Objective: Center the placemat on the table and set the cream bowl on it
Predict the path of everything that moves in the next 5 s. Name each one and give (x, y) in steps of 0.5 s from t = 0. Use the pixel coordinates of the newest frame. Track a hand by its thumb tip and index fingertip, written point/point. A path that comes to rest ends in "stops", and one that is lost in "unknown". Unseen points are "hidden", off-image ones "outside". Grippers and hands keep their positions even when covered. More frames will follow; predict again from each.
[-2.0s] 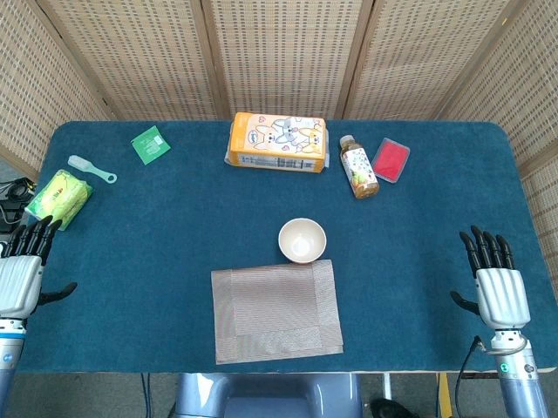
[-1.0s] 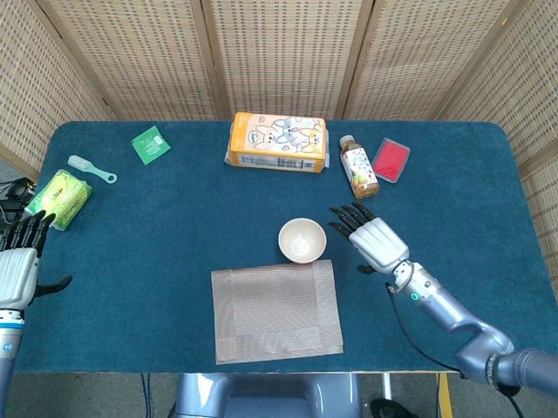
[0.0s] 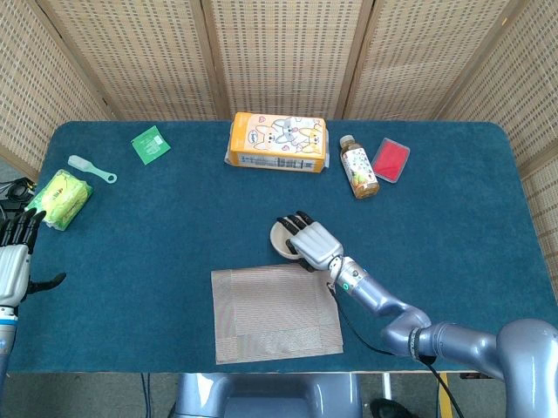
cream bowl: (294, 238) (308, 213) (393, 205) (402, 210) (405, 220) stops
left robot hand: (65, 273)/(45, 211) (67, 275)/(48, 212) (76, 278)/(60, 215) (75, 278)/(58, 215) (79, 279)/(65, 215) (146, 301)/(167, 252) (191, 343)/(217, 321) (209, 358)/(235, 344) (217, 360)/(242, 348) (221, 361)/(246, 347) (228, 356)/(248, 345)
right robot hand: (298, 260)/(292, 252) (325, 234)/(322, 228) (405, 226)/(405, 218) (414, 229)/(412, 222) (419, 253)/(412, 197) (456, 274)/(464, 214) (464, 289)/(479, 229) (467, 291)/(482, 232) stops

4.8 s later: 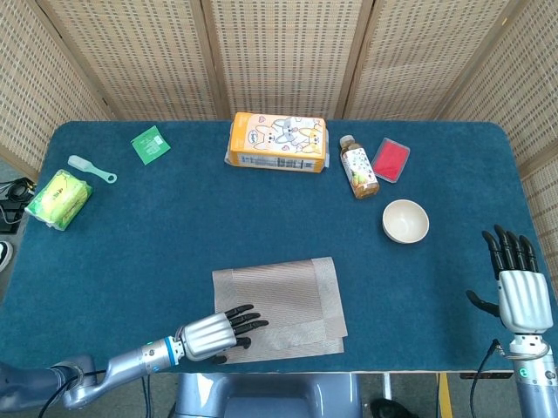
beige woven placemat: (277, 311) (280, 308) (281, 306) (283, 304) (283, 302) (283, 302) (280, 302) (269, 267) (265, 257) stops
left robot hand: (226, 359)/(248, 347) (231, 352)/(248, 342) (234, 346)/(248, 340) (237, 341)/(246, 338) (239, 336)/(242, 335) (242, 324)/(244, 323) (244, 273)/(247, 270) (198, 209)/(202, 204) (176, 207)/(173, 158) (134, 222)/(122, 159) (92, 247)/(75, 183)
right robot hand: (466, 292)/(483, 232) (466, 292)/(484, 232) (466, 292)/(484, 232) (466, 292)/(484, 231) (466, 292)/(485, 231) (467, 292)/(485, 231) (467, 292)/(485, 231) (466, 292)/(484, 231) (462, 292)/(477, 232) (430, 297)/(421, 242) (382, 310)/(351, 266)

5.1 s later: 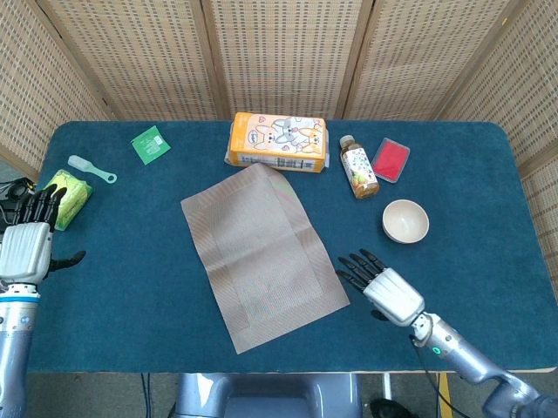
beige woven placemat: (264, 256) (264, 256) (264, 256) (264, 256) (255, 252) (255, 252) (256, 257) (283, 280) (300, 276) (323, 252) (331, 249)
left robot hand: (85, 253)/(66, 188) (86, 255)/(69, 192) (84, 254)/(66, 191) (85, 254)/(66, 191) (86, 255)/(68, 191) (87, 256)/(71, 192) (89, 257)/(73, 193) (92, 260)/(77, 195) (93, 260)/(78, 196) (92, 259)/(76, 195) (98, 259)/(87, 195)
right robot hand: (371, 313)/(337, 272) (344, 310)/(304, 278) (343, 309)/(304, 280) (338, 306)/(301, 276) (329, 295)/(299, 271) (326, 291)/(311, 278) (326, 299)/(319, 292) (358, 323)/(351, 316) (379, 286)/(372, 278) (387, 217)/(379, 208) (422, 213)/(397, 172)

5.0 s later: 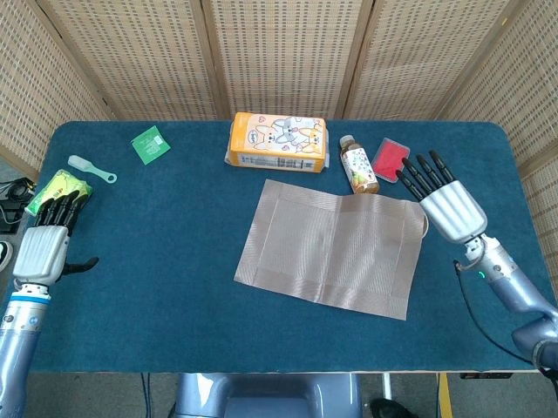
beige woven placemat: (331, 249) (331, 249) (331, 249) (331, 249) (331, 249) (334, 249) (336, 249) (335, 250) (315, 255) (286, 266) (269, 274)
left robot hand: (98, 259)/(87, 195) (143, 256)/(153, 199) (191, 271)/(217, 226) (225, 278)/(259, 240) (235, 275)/(270, 239) (244, 272)/(276, 243) (252, 269)/(267, 257) (252, 269)/(260, 262) (231, 277)/(239, 269) (203, 297)/(211, 288) (186, 317)/(194, 307)
right robot hand: (422, 213)/(397, 172) (443, 269)/(441, 207) (448, 283)/(455, 222) (452, 291)/(464, 231) (452, 290)/(465, 229) (454, 290)/(466, 229) (454, 290)/(466, 229) (454, 290)/(468, 229) stops

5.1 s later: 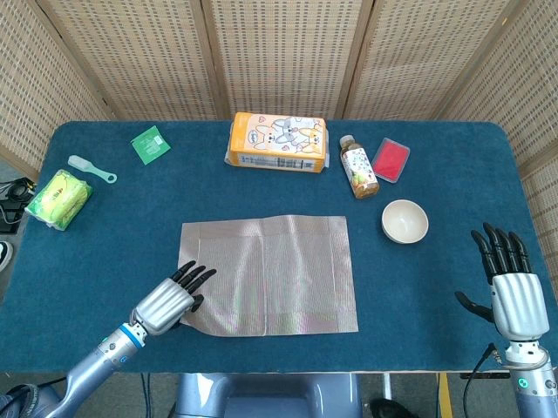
cream bowl: (405, 221) (405, 221) (405, 221) (405, 221) (405, 221) (405, 221) (405, 221) (381, 219) (292, 259) (248, 270) (251, 270)
beige woven placemat: (267, 275) (255, 282) (248, 286) stops
left robot hand: (184, 320)/(193, 311) (172, 331)/(180, 321) (160, 337)/(178, 309) (142, 319)/(163, 263) (116, 282)/(116, 218) (104, 273)/(96, 206) (97, 269)/(86, 202) (98, 269)/(87, 202) (96, 268)/(86, 201) stops
right robot hand: (455, 293)/(472, 231) (457, 293)/(473, 231) (456, 293)/(473, 231) (452, 291)/(464, 230) (435, 280)/(437, 220) (414, 261)/(408, 218) (401, 247)/(400, 239) (385, 247)/(385, 239) (312, 280)/(297, 264) (258, 280)/(250, 272) (258, 279)/(250, 271)

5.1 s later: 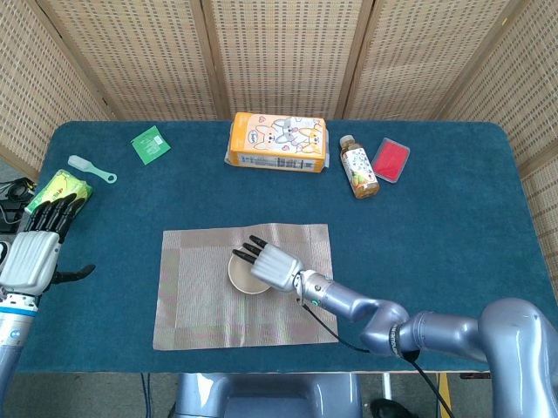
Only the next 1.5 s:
left robot hand: (94, 266)/(85, 199) (96, 268)/(86, 201) (89, 274)/(77, 207) (78, 285)/(62, 219)
right robot hand: (258, 279)/(250, 271) (271, 282)/(253, 267) (330, 275)/(303, 239) (405, 266)/(385, 210)

